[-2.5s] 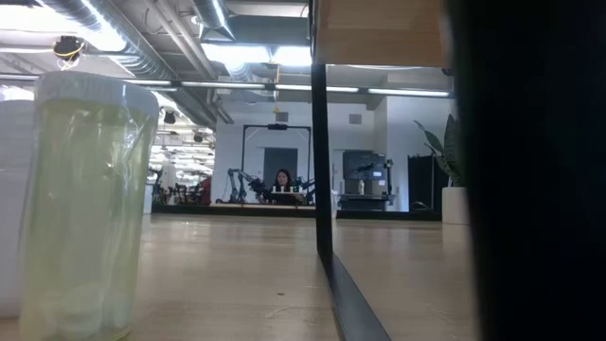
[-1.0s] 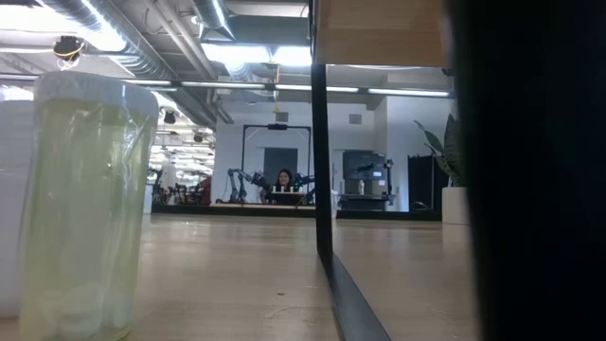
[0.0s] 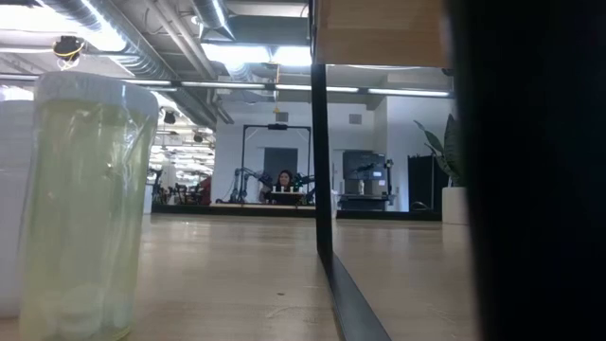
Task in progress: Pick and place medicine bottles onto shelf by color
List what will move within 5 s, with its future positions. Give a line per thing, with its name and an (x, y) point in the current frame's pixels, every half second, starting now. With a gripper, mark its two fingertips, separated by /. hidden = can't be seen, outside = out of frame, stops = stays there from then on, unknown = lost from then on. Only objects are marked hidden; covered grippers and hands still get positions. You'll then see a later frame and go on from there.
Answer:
robot's right gripper: outside outside outside outside outside outside outside outside outside outside (567, 8)/(559, 31)

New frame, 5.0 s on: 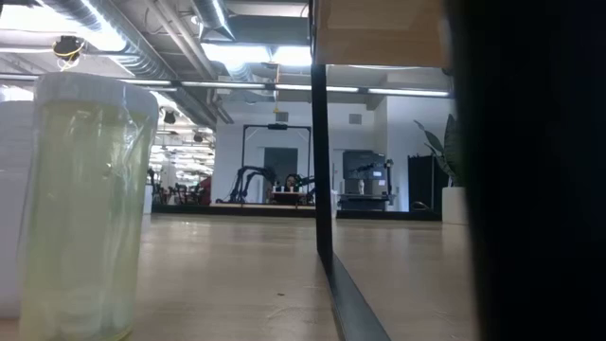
robot's left gripper: outside (310, 12)/outside outside outside outside (115, 5)/outside (89, 81)/outside (80, 126)/outside (85, 153)/outside (110, 177)/outside (111, 189)/(27, 142)
robot's right gripper: (567, 8)/(559, 31) (545, 5)/(542, 29) outside/(517, 23) outside/(505, 10) stops

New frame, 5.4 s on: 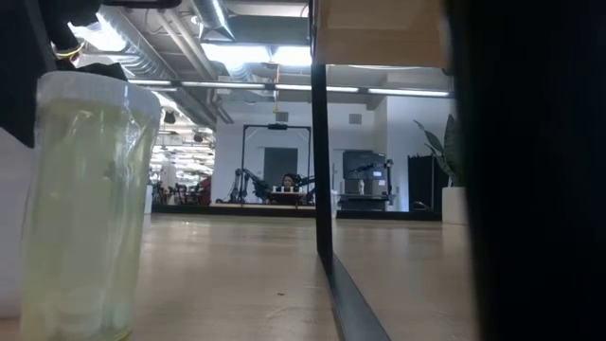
white medicine bottle: (17, 208) (21, 208) (25, 207) (32, 204) (51, 152) (109, 91) (194, 84) (256, 103) (309, 105) (307, 161) (305, 185)
robot's left gripper: (104, 192)/(36, 138) (104, 191)/(39, 134) (92, 192)/(50, 160) (90, 188)/(58, 163) (90, 157)/(58, 125) (141, 75)/(133, 47) (206, 87)/(209, 74) (263, 99)/(268, 90) (313, 101)/(319, 92) (310, 156)/(316, 151) (309, 187)/(315, 185)
robot's right gripper: outside/(502, 9) outside/(502, 9) outside/(502, 9) outside/(502, 9) outside/(503, 9) outside/(502, 9) outside outside outside outside outside

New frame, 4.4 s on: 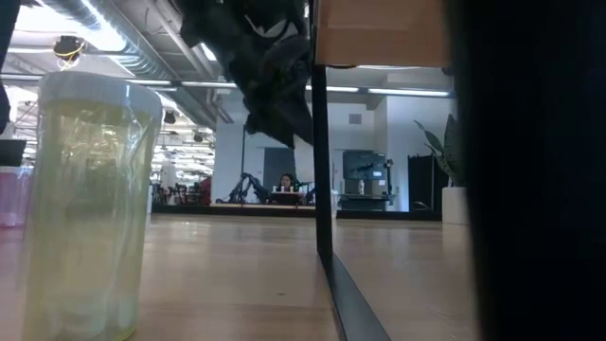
white medicine bottle: (308, 154) (306, 183) (303, 194) (301, 198) (300, 199) (299, 202) stops
robot's left gripper: (311, 152)/(317, 145) (308, 184)/(314, 182) (306, 189)/(313, 187) (304, 191)/(312, 189) (303, 192)/(310, 190) (301, 193)/(308, 191) (297, 195)/(307, 192) (296, 187)/(310, 183) (297, 109)/(308, 93) (288, 60)/(296, 36) (285, 52)/(297, 24)
robot's right gripper: outside outside outside outside/(476, 4) outside/(477, 4) outside/(477, 4) outside/(477, 4) outside/(477, 4) outside/(476, 4) outside/(474, 1) outside

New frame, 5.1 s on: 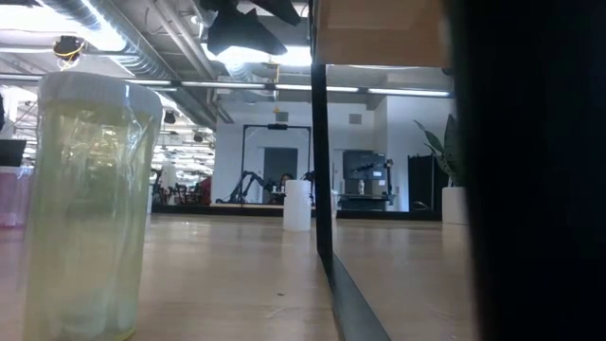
robot's left gripper: (285, 50)/(296, 21) (277, 23)/outside (270, 9)/outside (268, 11)/outside (268, 11)/outside (267, 11)/outside (267, 11)/outside (267, 11)/outside (266, 15)/outside stops
robot's right gripper: outside outside/(390, 4) outside/(357, 7) outside/(352, 13) outside/(349, 13) (338, 25)/(328, 41) (309, 117)/(303, 123) (303, 161)/(297, 161) (300, 181)/(293, 181) (300, 199)/(294, 197) (297, 197)/(293, 196)

